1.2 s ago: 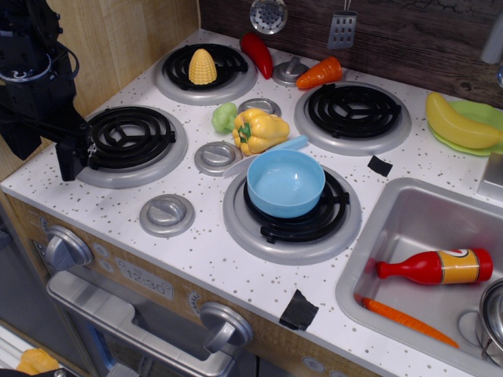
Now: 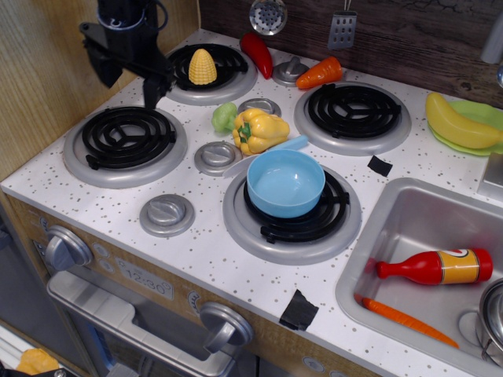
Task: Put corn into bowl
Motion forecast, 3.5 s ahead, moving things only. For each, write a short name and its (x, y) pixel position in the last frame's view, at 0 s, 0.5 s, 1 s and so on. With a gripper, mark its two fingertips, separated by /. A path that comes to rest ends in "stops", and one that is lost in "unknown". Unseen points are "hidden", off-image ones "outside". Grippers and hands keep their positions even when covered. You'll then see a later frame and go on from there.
yellow toy corn: (203, 68) (202, 68) (204, 68) (216, 75) (229, 87) (248, 107) (292, 162) (294, 185)
black robot gripper: (108, 86)/(150, 108) (150, 78)/(187, 97) (184, 70)/(216, 86) (199, 79)/(234, 92) (208, 96)/(250, 106) (224, 121)/(272, 128) (266, 177)/(317, 179) (262, 177)/(321, 180)

